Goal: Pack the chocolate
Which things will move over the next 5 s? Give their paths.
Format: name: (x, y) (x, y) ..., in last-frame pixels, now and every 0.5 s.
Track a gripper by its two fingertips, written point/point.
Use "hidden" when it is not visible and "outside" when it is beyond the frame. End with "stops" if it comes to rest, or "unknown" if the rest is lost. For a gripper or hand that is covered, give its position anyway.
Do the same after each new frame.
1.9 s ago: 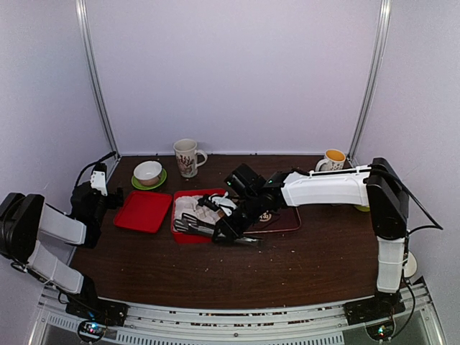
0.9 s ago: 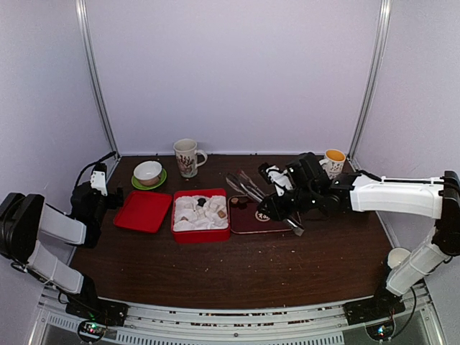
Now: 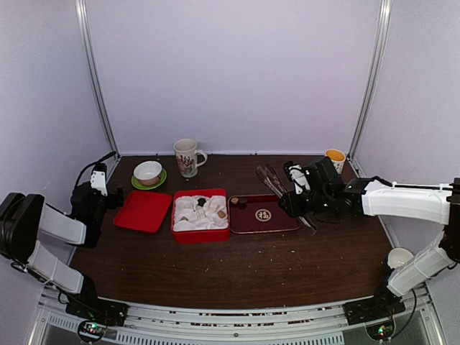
metal tongs: (285, 196) (282, 198) (280, 201) (280, 209) (282, 215) (279, 216) (271, 214) (268, 213) (270, 213) (261, 219) (245, 231)
dark chocolate piece: (243, 200) (243, 200) (243, 200) (243, 200) (243, 200) (243, 200) (243, 200) (244, 199) (246, 197) (232, 203) (212, 219)
robot's right gripper: (279, 203)/(288, 200) (278, 205)/(287, 202) (275, 206)/(284, 203) (277, 218)/(286, 215) (278, 223)/(287, 219) (274, 225)/(283, 220) (264, 224)/(274, 220) (262, 222)/(270, 219) (267, 220)/(274, 217) (257, 227)/(262, 223) (241, 240)/(246, 236)

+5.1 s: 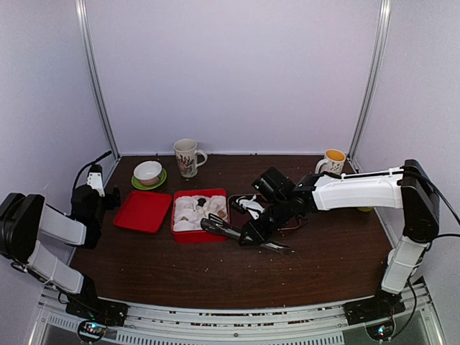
metal tongs: (241, 234) (237, 233) (238, 234) (237, 234) (238, 231) (245, 221) (253, 211) (266, 203) (276, 199) stops
robot's right gripper: (240, 243)/(245, 240) (236, 242)/(241, 239) (238, 243)/(243, 240) (237, 243)/(243, 239) (237, 243)/(243, 238) (238, 238)/(245, 233) (252, 219)/(260, 215) (266, 206)/(274, 204) (271, 206)/(280, 204) stops

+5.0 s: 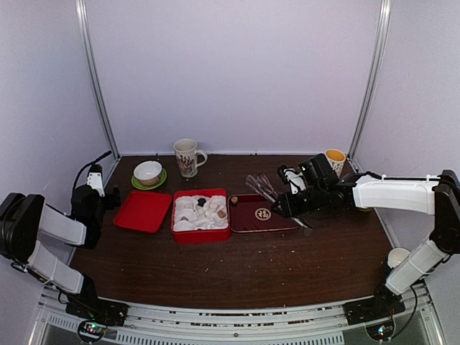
metal tongs: (277, 201) (277, 203) (277, 204) (267, 211) (262, 214) (259, 214) (258, 213) (262, 211) (266, 208) (258, 222) (255, 230)
robot's right gripper: (272, 209)/(281, 206) (273, 211)/(282, 208) (272, 211)/(282, 209) (263, 220)/(272, 218) (257, 222)/(266, 218) (256, 223)/(265, 218) (254, 221)/(262, 217) (258, 217)/(264, 215) (262, 215)/(269, 212) (252, 234)/(257, 230) (254, 240)/(258, 236)

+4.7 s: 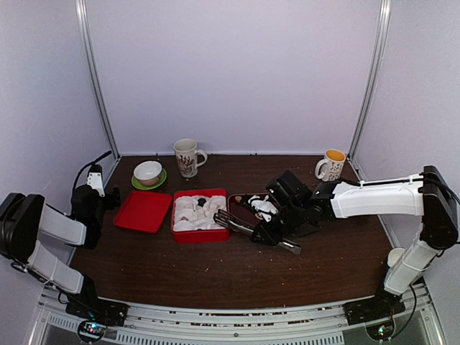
robot's left gripper: (89, 184)/(115, 184) (89, 184)/(115, 184) (87, 176)/(113, 177) (75, 176)/(101, 170) (110, 179)/(132, 175) (150, 193)/(169, 192) (164, 202)/(182, 201) (166, 205)/(179, 203) (170, 203)/(175, 202) (172, 196)/(173, 196) (171, 188)/(171, 188)

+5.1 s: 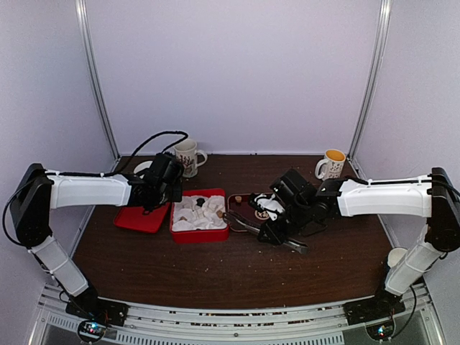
metal tongs: (262, 231) (260, 229) (260, 229) (260, 229) (260, 229) (260, 228) (258, 229) (253, 238) (252, 239) (264, 224) (275, 212)
robot's left gripper: (171, 187)/(171, 187) (170, 188)/(170, 188) (165, 190)/(177, 190) (161, 197)/(180, 196) (165, 204)/(175, 203) (167, 203)/(167, 203) (167, 192)/(168, 192) (169, 190)/(170, 190) (170, 189)/(171, 189) (170, 189)/(171, 190) (166, 194)/(167, 194)
robot's right gripper: (259, 240)/(263, 236) (257, 238)/(262, 234) (257, 238)/(262, 234) (257, 238)/(262, 234) (257, 238)/(262, 234) (257, 238)/(262, 234) (255, 237)/(260, 233) (251, 247)/(255, 244) (249, 249)/(254, 245) (247, 242)/(254, 237) (270, 219)/(278, 216)

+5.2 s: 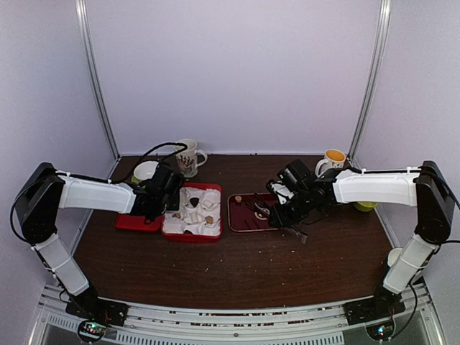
metal tongs: (276, 217) (274, 217) (272, 218) (270, 218) (263, 216) (258, 213) (259, 212) (263, 211) (264, 213) (259, 218) (255, 221)
robot's right gripper: (269, 223)/(278, 221) (265, 223)/(275, 220) (265, 225)/(275, 222) (265, 225)/(276, 221) (260, 224)/(271, 220) (254, 221)/(265, 218) (255, 219)/(263, 217) (259, 215)/(266, 212) (261, 218)/(267, 215) (254, 226)/(258, 222) (253, 236)/(257, 232)

